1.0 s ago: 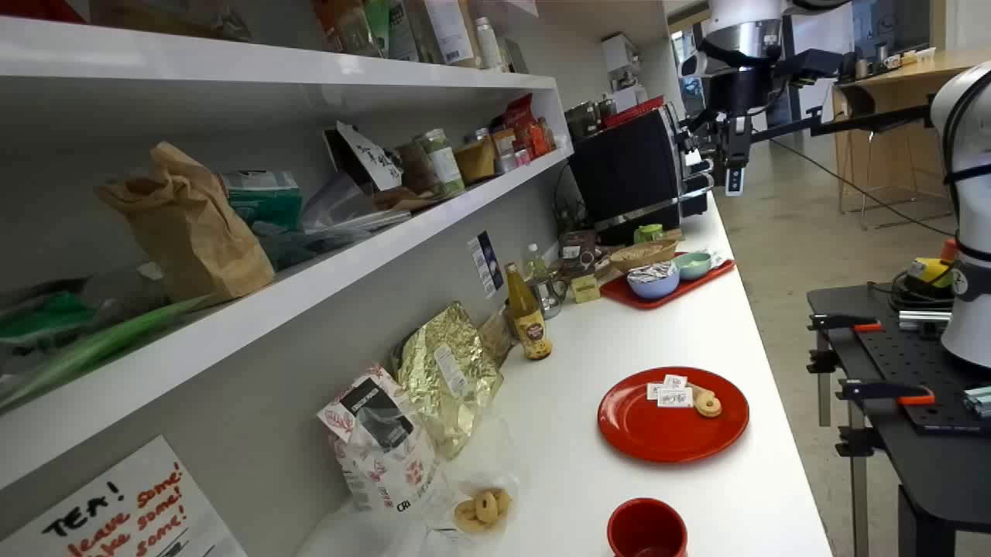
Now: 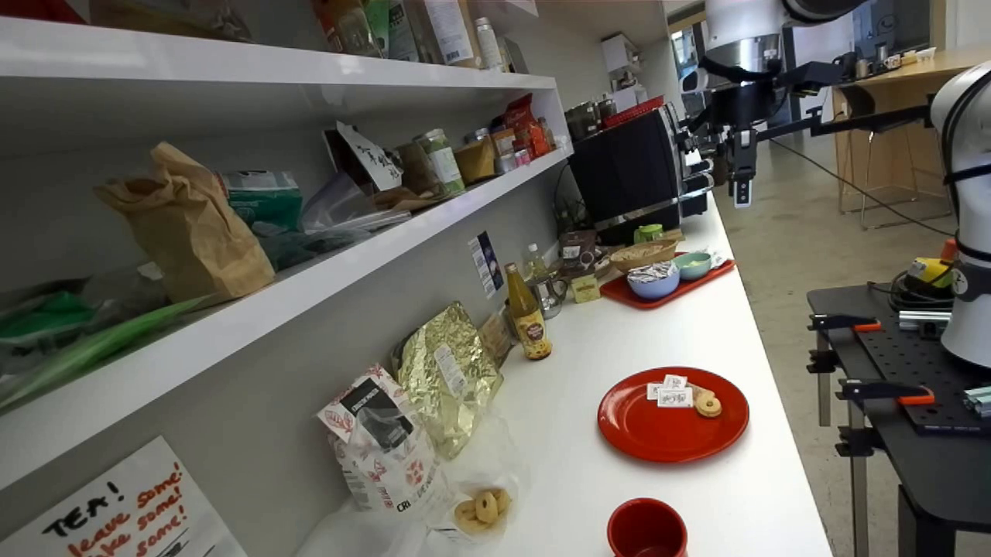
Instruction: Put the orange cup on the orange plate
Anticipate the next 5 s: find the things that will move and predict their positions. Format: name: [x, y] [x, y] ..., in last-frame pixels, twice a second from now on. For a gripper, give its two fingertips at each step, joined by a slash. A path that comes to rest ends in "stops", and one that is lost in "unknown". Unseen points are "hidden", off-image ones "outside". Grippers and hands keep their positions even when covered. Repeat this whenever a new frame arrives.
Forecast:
orange cup: [647, 538] [647, 538] [647, 538] [647, 538] [647, 538] [647, 538] [647, 538] [647, 538] [651, 536] [656, 529] [652, 505]
gripper: [734, 196]/[739, 207] [691, 202]/[698, 217] [645, 247]/[646, 264] [613, 302]/[602, 331] [604, 366]/[592, 408] [609, 414]/[600, 465] [627, 438]/[619, 493] [642, 453]/[635, 510] [662, 471]/[660, 524] [663, 486]/[663, 504] [652, 485]/[652, 489]

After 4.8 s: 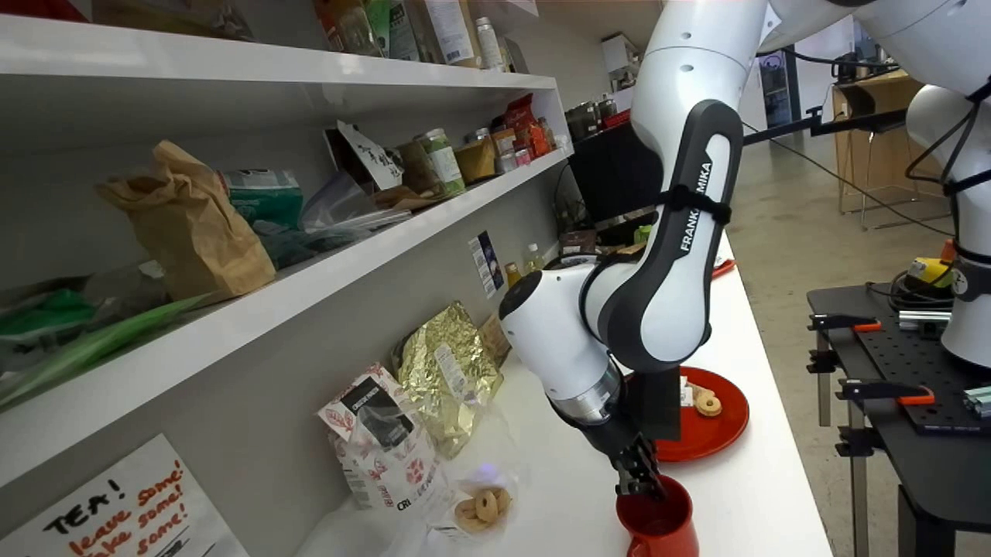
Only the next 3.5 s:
orange cup: [658, 523] [643, 479] [629, 435] [630, 406] [651, 406] [664, 412] stops
gripper: [659, 490]/[659, 494] [626, 456]/[625, 459] [619, 399]/[618, 402] [643, 382]/[642, 384] [661, 381]/[660, 383] [683, 392]/[682, 395] stops

